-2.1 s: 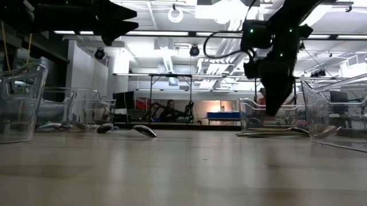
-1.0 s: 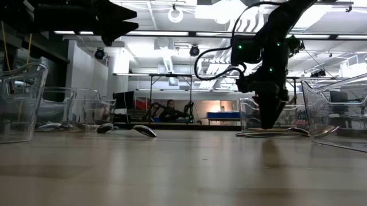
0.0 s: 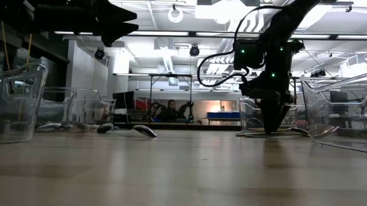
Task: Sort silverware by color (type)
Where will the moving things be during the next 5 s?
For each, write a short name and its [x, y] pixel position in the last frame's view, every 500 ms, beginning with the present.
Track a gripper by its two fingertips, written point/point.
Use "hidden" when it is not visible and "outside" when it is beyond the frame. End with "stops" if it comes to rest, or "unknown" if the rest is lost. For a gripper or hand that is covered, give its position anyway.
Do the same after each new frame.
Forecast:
gold spoon: [291, 133] [291, 133] [291, 133] [292, 133] [292, 133] [289, 128] [270, 99] [245, 72] [223, 45] [220, 46] [220, 46]
robot's left gripper: [139, 27]/[137, 17] [139, 27]/[137, 17] [139, 27]/[137, 17] [139, 27]/[137, 17] [139, 27]/[137, 17] [139, 27]/[137, 17] [139, 27]/[137, 18] [139, 28]/[137, 18] [140, 29]/[140, 20] [144, 34]/[145, 26] [144, 34]/[145, 26]
robot's right gripper: [269, 133]/[273, 132] [268, 133]/[273, 132] [270, 139]/[274, 137] [271, 139]/[271, 139] [270, 139]/[271, 139] [269, 137]/[270, 137] [260, 94]/[260, 95] [236, 60]/[236, 60] [218, 26]/[218, 26] [214, 30]/[214, 30] [214, 30]/[214, 30]

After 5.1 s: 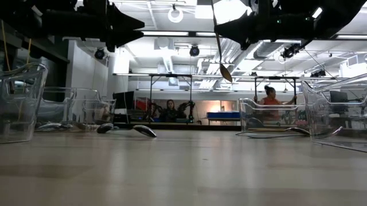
gold spoon: [220, 46] [228, 52] [247, 57] [261, 70] [275, 99] [276, 113] [274, 121] [274, 124] stops
robot's right gripper: [214, 30]/[214, 30] [217, 48]/[217, 48] [235, 42]/[235, 42] [258, 63]/[258, 63] [273, 98]/[273, 98] [271, 118]/[271, 118] [268, 122]/[268, 122] [268, 122]/[268, 121] [268, 123]/[269, 121] [268, 114]/[269, 111] [249, 70]/[252, 71]

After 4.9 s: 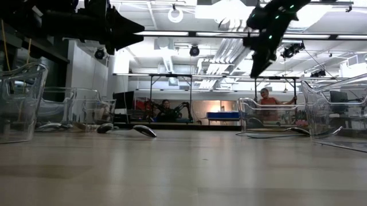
silver spoon with dark handle: [111, 128] [111, 128] [111, 128] [111, 128] [111, 128] [111, 128] [111, 128] [111, 128] [111, 128] [106, 128] [101, 129]
robot's left gripper: [144, 38]/[145, 30] [144, 38]/[145, 29] [145, 34]/[144, 25] [145, 32]/[144, 23] [145, 32]/[144, 23] [149, 56]/[150, 50] [140, 99]/[133, 100] [132, 128]/[121, 132] [130, 133]/[120, 136] [129, 134]/[128, 135] [133, 134]/[133, 134]
robot's right gripper: [252, 78]/[254, 78] [237, 58]/[238, 62] [227, 23]/[224, 30] [225, 22]/[222, 27] [225, 22]/[221, 28] [225, 23]/[221, 29] [225, 25]/[221, 30] stops

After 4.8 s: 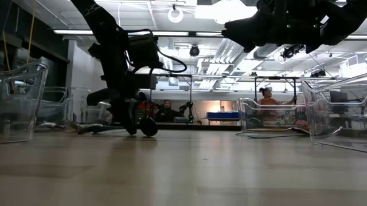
spoon with teal handle: [127, 128] [130, 127] [171, 102] [179, 77] [179, 69] [179, 61] [180, 55] [184, 54] [188, 53] [198, 50] [227, 38]
robot's left gripper: [132, 134]/[132, 134] [136, 133]/[136, 133] [177, 104]/[177, 104] [189, 74]/[189, 74] [183, 51]/[183, 51] [186, 48]/[186, 48] [187, 48]/[187, 48] [188, 49]/[188, 49] [188, 49]/[188, 48] [185, 56]/[185, 48] [166, 34]/[165, 26]
robot's right gripper: [225, 27]/[221, 33] [225, 27]/[221, 33] [225, 32]/[221, 37] [225, 34]/[222, 40] [218, 29]/[216, 35] [190, 37]/[191, 43] [176, 38]/[177, 44] [176, 38]/[177, 39] [176, 40]/[176, 40] [195, 35]/[195, 35] [226, 21]/[226, 21]

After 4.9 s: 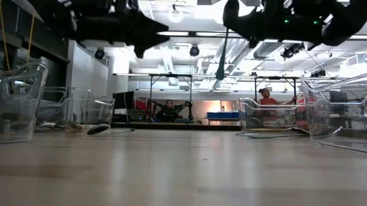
spoon with teal handle: [227, 37] [230, 39] [230, 39] [227, 33] [269, 39] [321, 48] [353, 64] [356, 93] [357, 99] [357, 102] [356, 119]
robot's left gripper: [170, 39]/[169, 30] [153, 34]/[154, 27] [150, 31]/[150, 23] [150, 31]/[150, 23] [150, 36]/[150, 28] stops
robot's right gripper: [223, 23]/[223, 23] [226, 26]/[226, 26] [226, 25]/[226, 25] [223, 15]/[223, 15] outside [325, 28]/[325, 28] [361, 72]/[361, 72] outside outside outside outside

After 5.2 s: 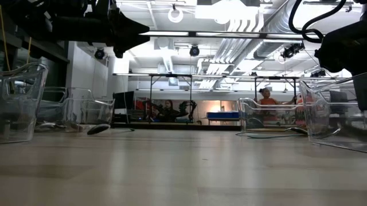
robot's left gripper: [150, 38]/[150, 31] [150, 38]/[150, 31] [150, 38]/[150, 31] [150, 39]/[150, 31] [150, 39]/[150, 31] [150, 38]/[150, 32] [150, 39]/[150, 33] [148, 49]/[151, 41] [126, 95]/[134, 94] [122, 114]/[129, 116] [117, 126]/[124, 129]
robot's right gripper: outside outside [314, 27]/[315, 34] [286, 60]/[289, 61] [237, 50]/[239, 54] [223, 35]/[223, 39] stops

